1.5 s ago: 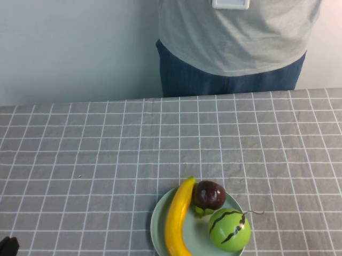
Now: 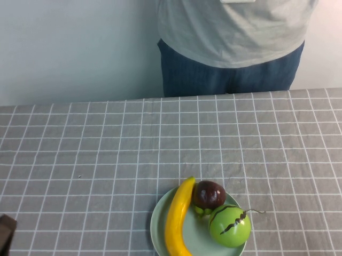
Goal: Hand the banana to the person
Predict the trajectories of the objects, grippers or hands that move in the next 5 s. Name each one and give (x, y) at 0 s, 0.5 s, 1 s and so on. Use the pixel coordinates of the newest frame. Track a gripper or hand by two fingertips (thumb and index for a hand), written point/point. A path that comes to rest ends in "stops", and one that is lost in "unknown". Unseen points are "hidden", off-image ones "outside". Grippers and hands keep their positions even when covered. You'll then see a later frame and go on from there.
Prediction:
yellow banana: (177, 221) (177, 221) (177, 221) (177, 221) (177, 221) (178, 223) (179, 225) (181, 226) (174, 185) (158, 114) (134, 55)
dark purple mangosteen: (209, 196) (209, 196) (209, 196) (209, 196) (209, 196) (214, 206) (220, 216) (225, 226) stops
small green striped watermelon: (230, 226) (230, 226) (230, 226) (230, 226) (230, 226) (225, 236) (220, 245) (215, 254) (212, 255) (209, 255) (204, 255)
pale green plate: (199, 227) (199, 227) (199, 227) (199, 227) (199, 227) (199, 231) (198, 235) (198, 239) stops
person's hand: outside outside outside outside outside outside outside outside outside (124, 80)/(140, 98) (118, 93)/(140, 121)

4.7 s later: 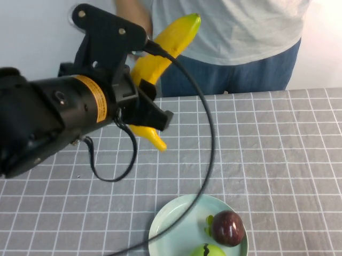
yellow banana: (149, 77) (133, 57) (133, 66) (135, 77) (140, 79) (150, 72) (157, 69) (168, 68) stops
small green striped watermelon: (208, 255) (197, 255) (182, 254) (177, 253) (182, 254) (192, 255) (192, 255) (188, 255) (186, 255) stops
person's hand: (124, 80)/(140, 98) (117, 92)/(138, 121) (114, 95)/(132, 127) (114, 100)/(129, 133) (120, 98)/(133, 132) (134, 97)/(142, 129) (138, 94)/(147, 127) (151, 94)/(160, 127) stops
robot's left gripper: (2, 243)/(2, 243) (2, 243)/(2, 243) (2, 243)/(2, 243) (2, 243)/(2, 243) (2, 243)/(2, 243) (2, 243)/(2, 243) (2, 243)/(2, 243) (2, 243)/(2, 243) (2, 243)/(2, 243) outside outside

